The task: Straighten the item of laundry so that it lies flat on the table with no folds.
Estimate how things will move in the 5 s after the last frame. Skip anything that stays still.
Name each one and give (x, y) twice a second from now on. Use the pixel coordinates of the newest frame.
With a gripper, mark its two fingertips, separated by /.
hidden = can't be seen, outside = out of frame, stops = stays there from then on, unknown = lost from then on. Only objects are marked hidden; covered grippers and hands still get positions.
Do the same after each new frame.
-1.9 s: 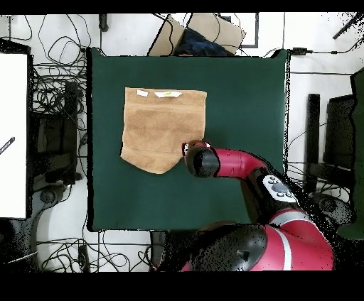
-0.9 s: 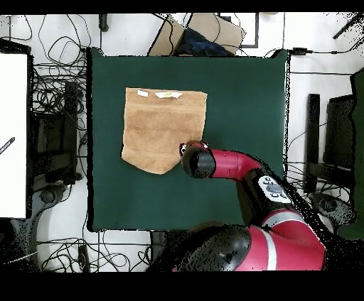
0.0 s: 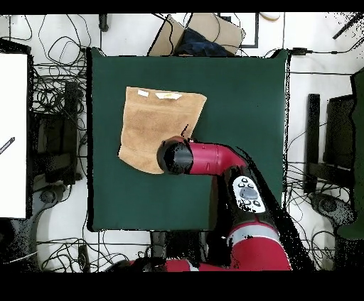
gripper: (180, 144)/(180, 144) (177, 147)/(188, 146) (178, 148)/(188, 147) (182, 148)/(193, 147) (183, 147)/(194, 146) (182, 149)/(193, 148) (181, 152)/(191, 151) (183, 152)/(192, 152) (188, 152)/(188, 152) (188, 152)/(188, 152) (183, 149)/(183, 149)

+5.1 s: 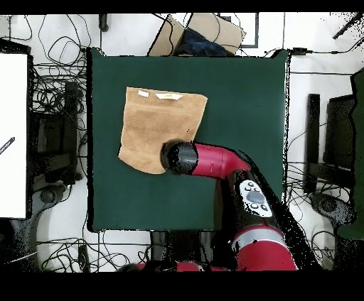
gripper: (177, 148)/(177, 148) (162, 145)/(162, 145) (155, 140)/(167, 140) (155, 140)/(167, 139) (159, 139)/(171, 138) (180, 140)/(192, 141) (183, 144)/(194, 145) (180, 149)/(191, 150) (179, 154)/(189, 154) (181, 152)/(191, 152) (186, 153)/(196, 153)

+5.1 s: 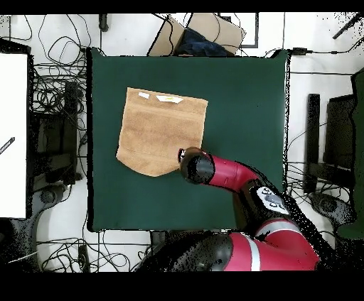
tan towel: (162, 133) (162, 133) (162, 133) (162, 134) (162, 134) (162, 134) (162, 136) (166, 144) (168, 145) stops
gripper: (186, 153)/(196, 153) (186, 154)/(196, 155) (185, 155)/(195, 156) (185, 157)/(195, 157) (186, 156)/(192, 157) (189, 156)/(189, 156) (188, 159)/(188, 159) (186, 169)/(186, 169) (188, 161)/(191, 161) (189, 157)/(200, 157) (192, 156)/(203, 156)

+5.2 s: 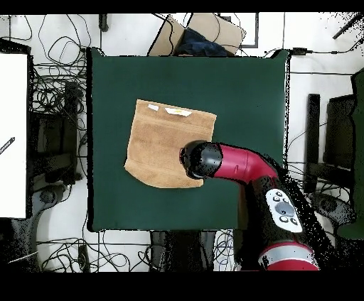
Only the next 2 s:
gripper: (189, 156)/(200, 155) (182, 151)/(194, 150) (182, 150)/(193, 149) (185, 148)/(197, 148) (191, 145)/(203, 145)

